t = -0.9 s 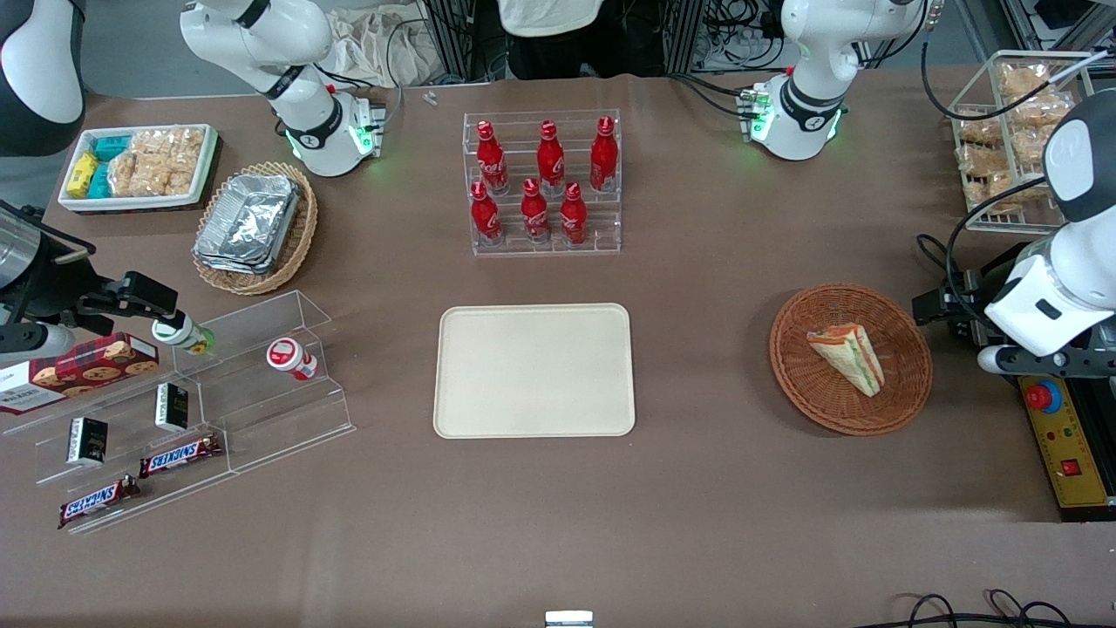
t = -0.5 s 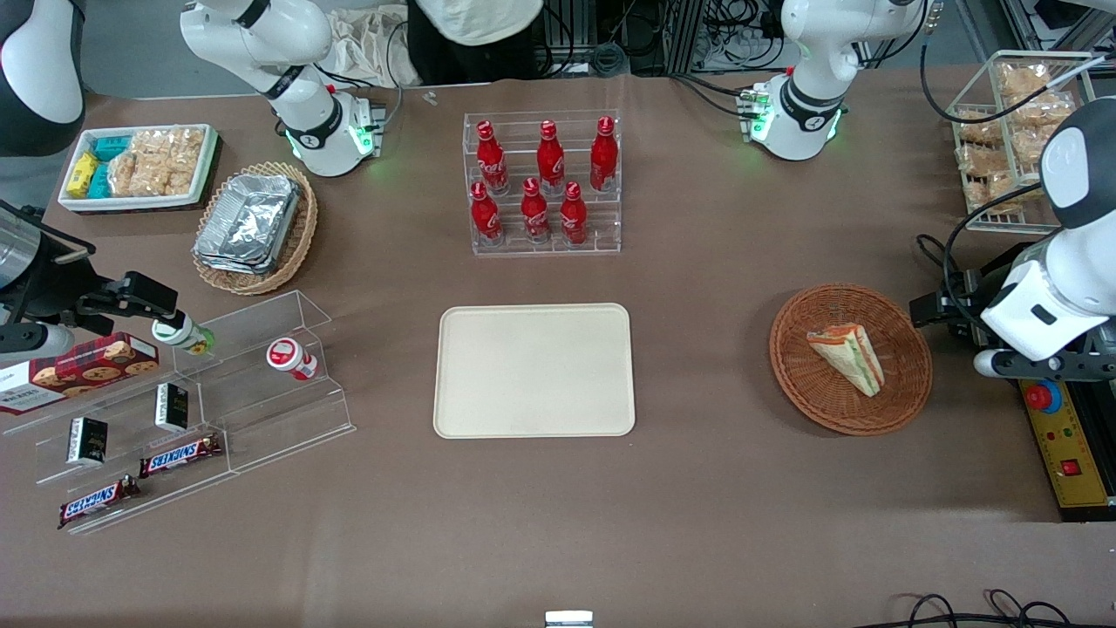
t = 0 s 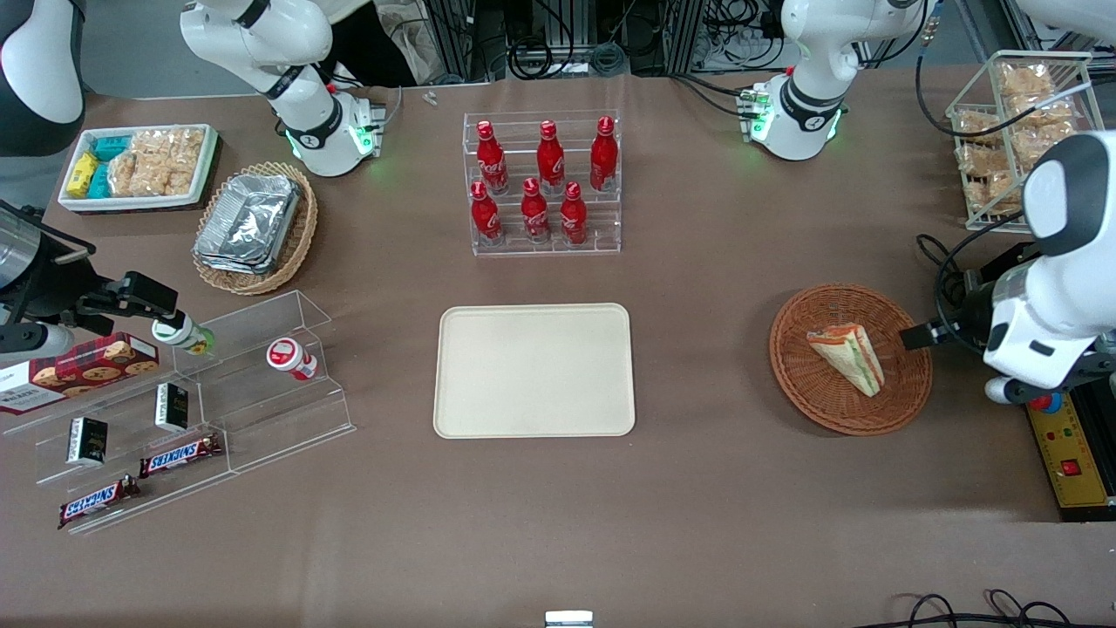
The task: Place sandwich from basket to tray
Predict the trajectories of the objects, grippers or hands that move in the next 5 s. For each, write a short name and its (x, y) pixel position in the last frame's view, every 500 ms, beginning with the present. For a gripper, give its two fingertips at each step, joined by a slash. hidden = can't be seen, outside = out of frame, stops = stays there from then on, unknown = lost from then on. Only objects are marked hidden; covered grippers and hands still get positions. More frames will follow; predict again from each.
wrapped triangular sandwich: (849, 356) (849, 356) (849, 356) (849, 356) (851, 361) (853, 369) (874, 361) (906, 344) (811, 347) (679, 355) hidden
gripper: (907, 341)/(965, 322) (871, 354)/(915, 325) (847, 356)/(886, 327) (843, 359)/(878, 330) (837, 371)/(865, 338) (846, 372)/(855, 360) (873, 373)/(877, 367) (914, 351)/(921, 345) (828, 328)/(838, 324) (676, 351)/(684, 350) (609, 362)/(617, 362)

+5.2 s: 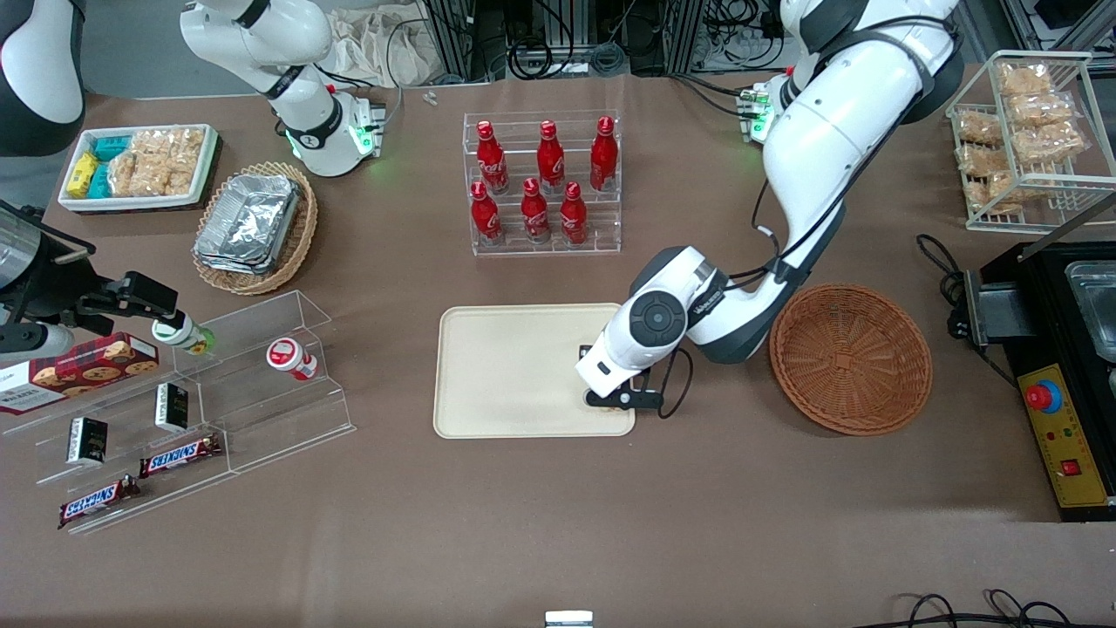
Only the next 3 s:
gripper: (606, 365)/(613, 365) (603, 371)/(621, 370) (589, 377)/(635, 373) (648, 376)/(701, 366) (754, 392)/(811, 375) (848, 348)/(909, 339) (886, 313)/(949, 313)

